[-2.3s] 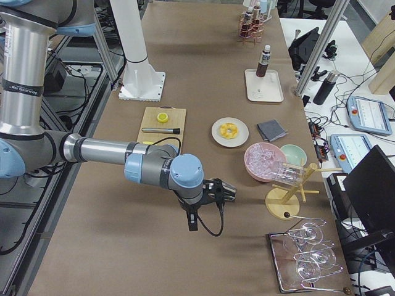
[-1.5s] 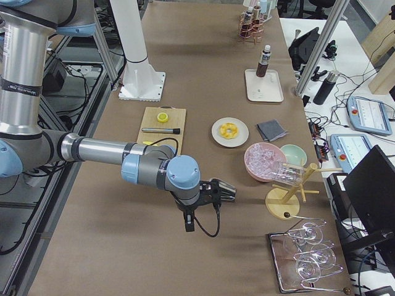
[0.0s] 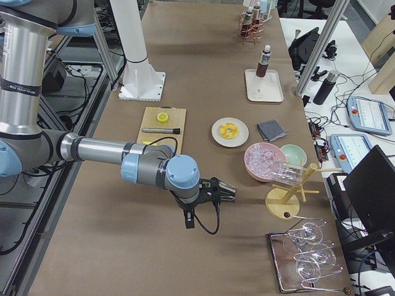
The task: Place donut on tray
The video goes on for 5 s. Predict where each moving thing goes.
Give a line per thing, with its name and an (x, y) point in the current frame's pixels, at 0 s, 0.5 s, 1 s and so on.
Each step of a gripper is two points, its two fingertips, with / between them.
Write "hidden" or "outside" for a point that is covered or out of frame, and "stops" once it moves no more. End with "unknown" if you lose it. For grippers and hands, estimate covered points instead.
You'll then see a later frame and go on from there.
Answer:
white round plate: (230, 132) (230, 132) (230, 132) (230, 132) (230, 132) (230, 132) (230, 132) (230, 132) (230, 132) (230, 132) (236, 122)
black robot gripper: (190, 228)/(190, 225) (187, 230)/(187, 227) (185, 232)/(185, 229) (182, 233)/(182, 230) (188, 228)/(188, 225) (197, 217)/(197, 214) (222, 180)/(222, 177) (226, 163)/(227, 160) (226, 150)/(227, 147) (226, 151)/(227, 147) (230, 139)/(231, 136)

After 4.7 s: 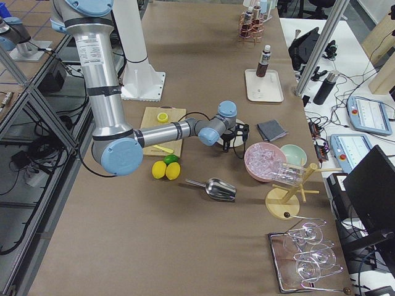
white round plate: (230, 132) (240, 116) (249, 101) (258, 86) (264, 84) stops
yellow donut: hidden hidden hidden (257, 85) (264, 83) stops
black robot gripper: (226, 152)/(226, 148) (233, 132)/(234, 129) (239, 112)/(241, 110) (246, 92)/(248, 91) (248, 88)/(251, 88) (245, 90)/(247, 90) (239, 93)/(242, 94) (233, 118)/(236, 117) (228, 148)/(229, 145) (213, 180)/(213, 177) (199, 206)/(199, 203)

